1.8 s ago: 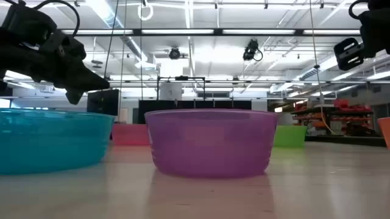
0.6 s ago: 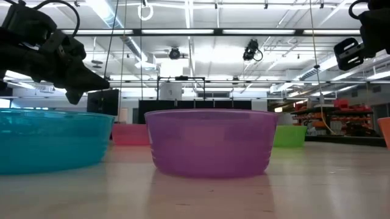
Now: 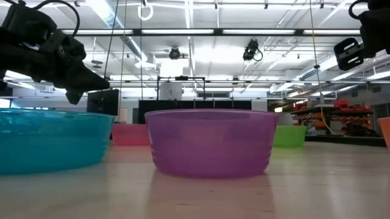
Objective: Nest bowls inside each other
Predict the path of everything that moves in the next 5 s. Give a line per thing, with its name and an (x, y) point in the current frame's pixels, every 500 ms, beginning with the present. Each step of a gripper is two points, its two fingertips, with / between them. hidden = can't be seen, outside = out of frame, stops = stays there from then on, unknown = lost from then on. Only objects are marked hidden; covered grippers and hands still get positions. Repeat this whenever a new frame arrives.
robot's left gripper: (108, 87)/(108, 85) (108, 87)/(108, 85) (108, 86)/(108, 85) (108, 87)/(108, 85) (108, 87)/(108, 85) (112, 75)/(112, 74) (117, 50)/(116, 49) (132, 52)/(132, 51) (140, 69)/(140, 69) (139, 70)/(139, 69) (137, 74)/(137, 73)
robot's right gripper: (362, 18)/(360, 19) (362, 18)/(360, 19) (362, 18)/(360, 19) (362, 17)/(360, 19) (362, 16)/(360, 18) (353, 20)/(351, 22) (313, 33)/(313, 35) (300, 50)/(300, 51) (292, 87)/(293, 88) (288, 113)/(290, 114) (285, 127)/(287, 128)

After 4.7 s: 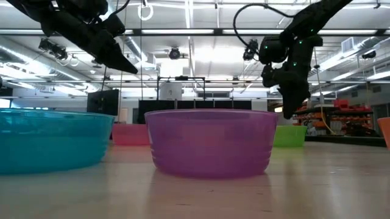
green plastic bowl: (286, 136) (287, 136) (287, 136) (288, 136) (289, 136) (289, 136) (268, 129) (241, 120) (214, 112) hidden hidden
robot's left gripper: (138, 72)/(138, 71) (136, 74)/(136, 73) (136, 74)/(136, 73) (136, 75)/(136, 74) (136, 75)/(136, 74) (136, 75)/(136, 74) (135, 76)/(135, 75) (130, 82)/(130, 82) (126, 87)/(126, 87) stops
robot's right gripper: (286, 119)/(288, 120) (285, 127)/(287, 128) (287, 124)/(288, 124) (290, 128)/(291, 128) (296, 136)/(297, 136) (290, 136)/(290, 136) (267, 119)/(267, 119) (237, 92)/(237, 92) (212, 106)/(212, 106) (213, 125)/(213, 125) (219, 125)/(219, 125)

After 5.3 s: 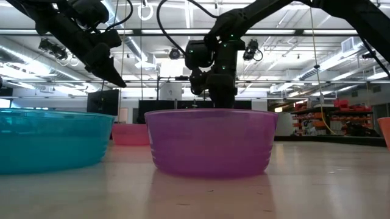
pink plastic bowl: (133, 134) (133, 134) (133, 134) (133, 134) (133, 134) (133, 134) (133, 134) (133, 134) (135, 126) (133, 132) (132, 134)
robot's left gripper: (126, 86)/(126, 86) (126, 87)/(126, 86) (125, 87)/(126, 87) (125, 87)/(126, 87) (125, 109)/(125, 109) (125, 122)/(124, 122) (122, 113)/(122, 113) (130, 120)/(130, 120) (129, 131)/(130, 131) (137, 123)/(138, 123) (134, 126)/(135, 126)
robot's right gripper: (220, 126)/(220, 126) (216, 125)/(216, 125) (219, 130)/(219, 130) (219, 126)/(219, 128) (218, 113)/(219, 115) (221, 85)/(222, 88) (231, 85)/(232, 87) (238, 82)/(238, 83) stops

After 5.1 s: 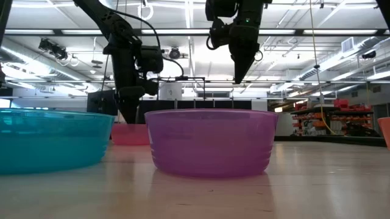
pink plastic bowl: (132, 134) (131, 134) (130, 134) (131, 134) (133, 134) (134, 134) (135, 134) (135, 129) (135, 126) (136, 131) (136, 134)
robot's left gripper: (133, 129)/(133, 129) (133, 131)/(134, 132) (135, 125)/(136, 126) (134, 126)/(135, 126) (135, 126)/(136, 126) (136, 121)/(136, 121) (140, 121)/(141, 120) (139, 129)/(140, 129) (139, 130)/(140, 130) (142, 123)/(143, 123) (142, 124)/(143, 123)

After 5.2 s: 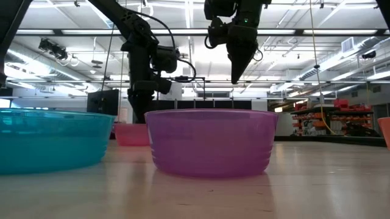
pink plastic bowl: (136, 134) (138, 134) (140, 131) (144, 128) (158, 109) (181, 84) (190, 81) (186, 82) (181, 83) (187, 85) (193, 85)
robot's left gripper: (143, 125)/(144, 125) (141, 132)/(142, 132) (143, 132)/(143, 132) (145, 122)/(145, 122) (161, 101)/(161, 101) (191, 73)/(191, 73) (199, 75)/(199, 75) (187, 81)/(187, 81) (182, 82)/(182, 82) (187, 84)/(187, 84) (193, 98)/(193, 98)
robot's right gripper: (234, 82)/(234, 83) (234, 82)/(234, 83) (234, 82)/(234, 83) (267, 113)/(266, 114) (286, 111)/(286, 111) (310, 120)/(310, 121) (271, 114)/(271, 115) (249, 125)/(249, 125) (233, 135)/(233, 135) (221, 123)/(221, 123) (236, 122)/(236, 122)

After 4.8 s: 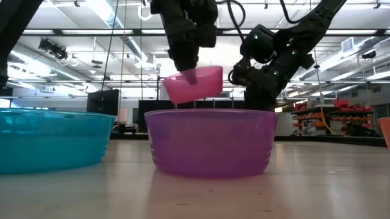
robot's left gripper: (195, 86)/(195, 86) (195, 111)/(195, 111) (194, 115)/(194, 115) (191, 119)/(191, 119) (187, 119)/(187, 119) (186, 117)/(186, 116) (189, 91)/(190, 91) stops
robot's right gripper: (236, 128)/(236, 128) (241, 125)/(241, 125) (248, 129)/(248, 129) (249, 130)/(249, 130) (249, 130)/(249, 130) (249, 130)/(249, 130) (278, 130)/(278, 130) (308, 67)/(307, 70) (351, 96)/(351, 98) outside outside

